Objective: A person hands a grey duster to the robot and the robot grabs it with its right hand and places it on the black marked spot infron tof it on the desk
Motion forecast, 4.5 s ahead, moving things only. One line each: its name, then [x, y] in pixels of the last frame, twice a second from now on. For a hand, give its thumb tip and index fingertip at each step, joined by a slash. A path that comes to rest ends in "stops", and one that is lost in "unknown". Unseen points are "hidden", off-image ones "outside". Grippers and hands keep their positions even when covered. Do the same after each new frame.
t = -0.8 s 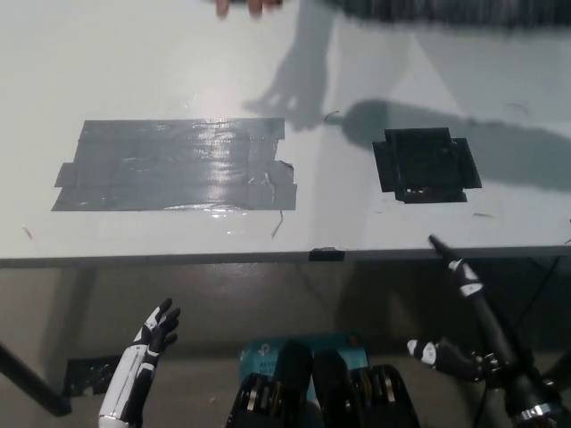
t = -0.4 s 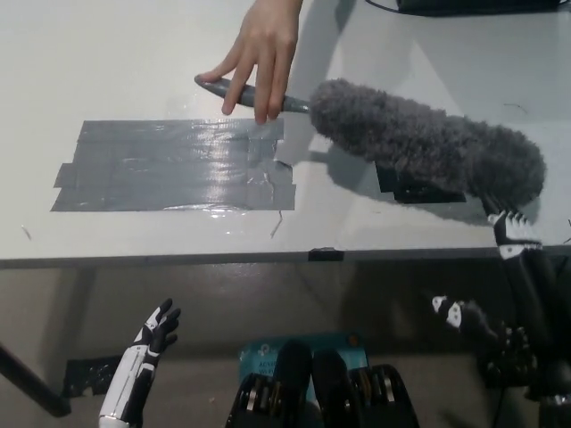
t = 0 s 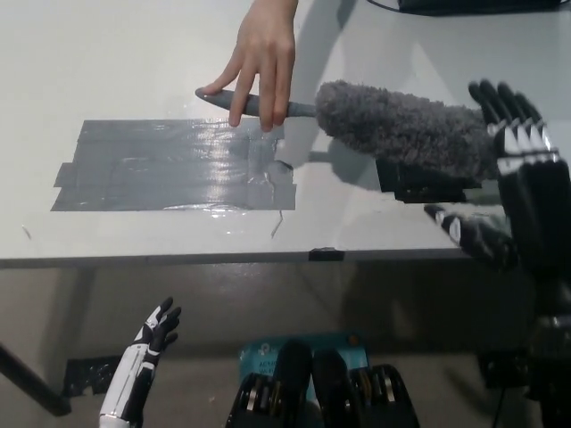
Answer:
grey fluffy duster: [385, 125] [388, 110] [391, 105] [391, 91] [410, 65] [420, 109] [418, 154] [417, 162] [415, 170] [415, 172]
left robot hand: [170, 299]/[179, 309] [172, 293]/[181, 303] [173, 292]/[182, 302] [174, 290]/[183, 300] [175, 287]/[184, 297] stops
right robot hand: [426, 209]/[472, 86] [407, 178]/[424, 60] [414, 159]/[410, 64] [421, 139]/[406, 40] [439, 114]/[431, 9] [446, 146]/[429, 59] [431, 179]/[416, 97] [444, 165]/[432, 90] [469, 190]/[462, 106] [481, 265]/[479, 172]
human hand: [202, 91]/[234, 124] [198, 72]/[236, 105] [201, 58]/[240, 92] [204, 20]/[240, 60] outside outside outside outside outside outside

